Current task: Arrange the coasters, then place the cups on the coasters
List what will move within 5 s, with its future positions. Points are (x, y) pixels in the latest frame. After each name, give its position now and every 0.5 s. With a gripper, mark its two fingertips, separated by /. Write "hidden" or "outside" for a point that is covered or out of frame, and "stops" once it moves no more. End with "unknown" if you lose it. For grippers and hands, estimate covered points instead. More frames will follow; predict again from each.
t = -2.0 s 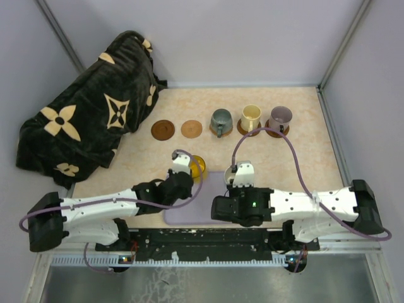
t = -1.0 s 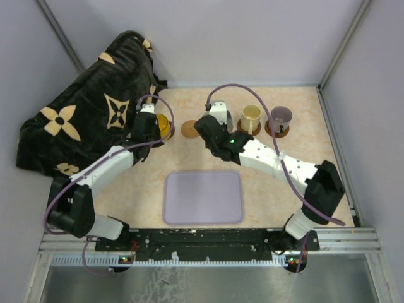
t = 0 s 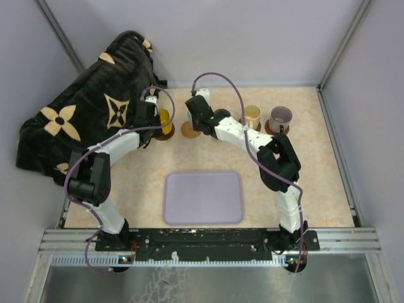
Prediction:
robot's left gripper: (158, 130)/(160, 130) (158, 130)/(160, 129) (157, 131)/(160, 131) (157, 131)/(160, 131) (157, 131)/(160, 131) (157, 131)/(163, 130) (150, 126)/(162, 124) (142, 123)/(155, 121) (136, 126)/(151, 122) (132, 129)/(146, 124) (132, 130)/(147, 125)
robot's right gripper: (198, 124)/(201, 123) (196, 123)/(199, 123) (197, 125)/(199, 125) (197, 128)/(199, 128) (196, 127)/(199, 127) (196, 127)/(198, 127) (194, 128)/(197, 128) (193, 125)/(195, 125) (191, 127)/(193, 127) stops

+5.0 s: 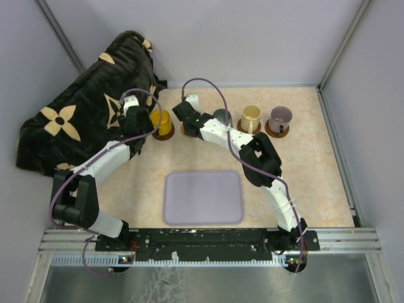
robot's right gripper: (191, 129)/(194, 129) (191, 128)/(193, 128) (190, 129)/(192, 129) (184, 130)/(192, 129) (185, 136)/(193, 135) (186, 136)/(194, 135) (183, 128)/(192, 127) (183, 129)/(192, 127) (183, 129)/(192, 127) (182, 130)/(190, 128) (195, 139)/(203, 138)

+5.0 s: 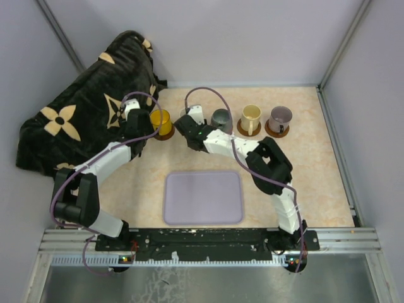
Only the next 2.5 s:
robot's left gripper: (132, 133)/(147, 129) (127, 131)/(142, 126) (119, 140)/(140, 134) (111, 144)/(134, 139) (106, 152)/(130, 147) (105, 155)/(128, 149)
robot's right gripper: (194, 140)/(203, 138) (227, 124)/(245, 126) (277, 128)/(302, 138) (311, 139)/(337, 156) (317, 145)/(343, 163) (312, 146)/(338, 162)

